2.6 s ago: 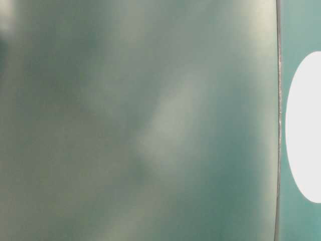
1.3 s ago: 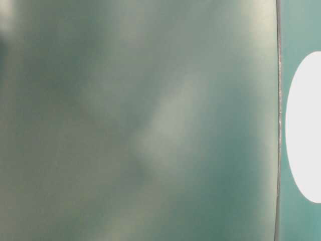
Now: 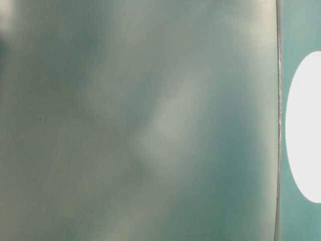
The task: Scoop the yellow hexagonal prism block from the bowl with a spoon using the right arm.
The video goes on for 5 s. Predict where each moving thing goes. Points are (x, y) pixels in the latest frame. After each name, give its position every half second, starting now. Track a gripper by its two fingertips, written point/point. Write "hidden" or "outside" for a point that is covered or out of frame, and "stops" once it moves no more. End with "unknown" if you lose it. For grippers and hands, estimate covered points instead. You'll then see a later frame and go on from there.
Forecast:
red plastic spoon: hidden hidden hidden hidden hidden hidden hidden hidden hidden (274, 23) (251, 47)
robot's right gripper: outside outside outside outside outside outside outside outside outside outside (219, 27)/(219, 38)

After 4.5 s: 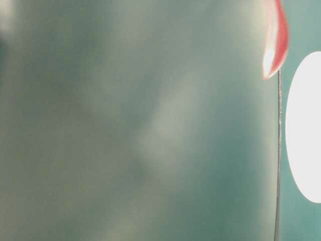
red plastic spoon: (274, 23) (250, 47) (254, 70) (261, 77) (276, 71) (296, 69) (308, 74) (313, 87) (308, 112) (291, 119) (275, 126)
robot's right gripper: outside (219, 27)/(219, 37) (232, 64)/(231, 68) (240, 75)/(241, 78) (259, 64)/(257, 63) (284, 73)/(279, 70) (299, 69)/(291, 68) (306, 87)/(298, 84) (295, 118)/(288, 112) (275, 131)/(270, 124) (261, 131)/(258, 124)

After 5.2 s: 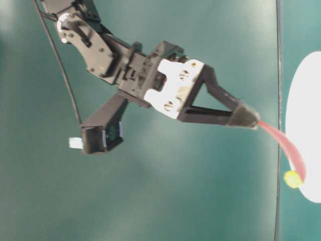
red plastic spoon: (268, 129) (206, 132) (148, 128) (106, 106) (99, 103) (95, 103) (100, 101) (116, 92) (125, 86) (124, 86) (123, 88)
yellow hexagonal prism block: (293, 179) (226, 182) (159, 172) (108, 144) (102, 141) (98, 141) (104, 138) (123, 129) (134, 123) (134, 123) (132, 125)
robot's right gripper: (246, 132)/(244, 125) (177, 135)/(182, 129) (127, 127)/(134, 122) (83, 93)/(95, 92) (76, 90)/(88, 89) (72, 91)/(84, 90) (80, 86)/(92, 86) (97, 79)/(107, 79) (102, 74)/(111, 75) stops

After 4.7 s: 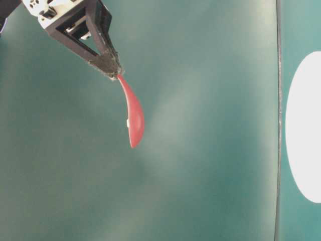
red plastic spoon: (124, 86) (122, 90) (120, 93) (121, 94) (121, 94) (121, 94) (121, 95) (120, 95) (118, 96) (117, 97) (116, 97)
yellow hexagonal prism block: (134, 123) (130, 127) (128, 130) (128, 131) (128, 132) (128, 132) (128, 132) (127, 132) (126, 133) (125, 133) (123, 134)
robot's right gripper: (103, 73)/(112, 75) (100, 78)/(108, 79) (100, 80)/(108, 81) (101, 82)/(108, 83) (101, 83)/(108, 83) (100, 82)/(108, 83) (100, 82)/(108, 83) (101, 82)/(108, 83) (99, 84)/(106, 84) stops

